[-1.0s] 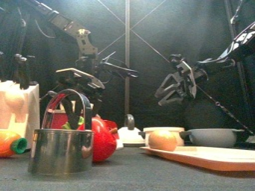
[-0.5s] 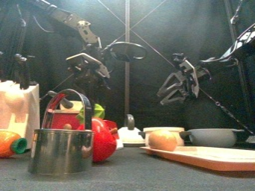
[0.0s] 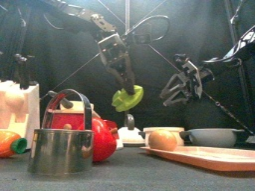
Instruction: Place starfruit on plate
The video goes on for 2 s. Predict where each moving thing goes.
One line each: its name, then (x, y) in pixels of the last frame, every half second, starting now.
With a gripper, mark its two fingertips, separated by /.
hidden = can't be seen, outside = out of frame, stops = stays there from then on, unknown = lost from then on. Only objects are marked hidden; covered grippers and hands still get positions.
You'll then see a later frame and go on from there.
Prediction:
green starfruit: (127, 98) (168, 102) (185, 105) (201, 115) (218, 134)
left gripper: (131, 95)/(125, 94) (176, 96)/(163, 96) (195, 100)/(179, 100) (207, 103)/(191, 105) (210, 104)/(196, 111)
right gripper: (161, 96)/(165, 104) (171, 91)/(175, 100) (174, 91)/(177, 100) stops

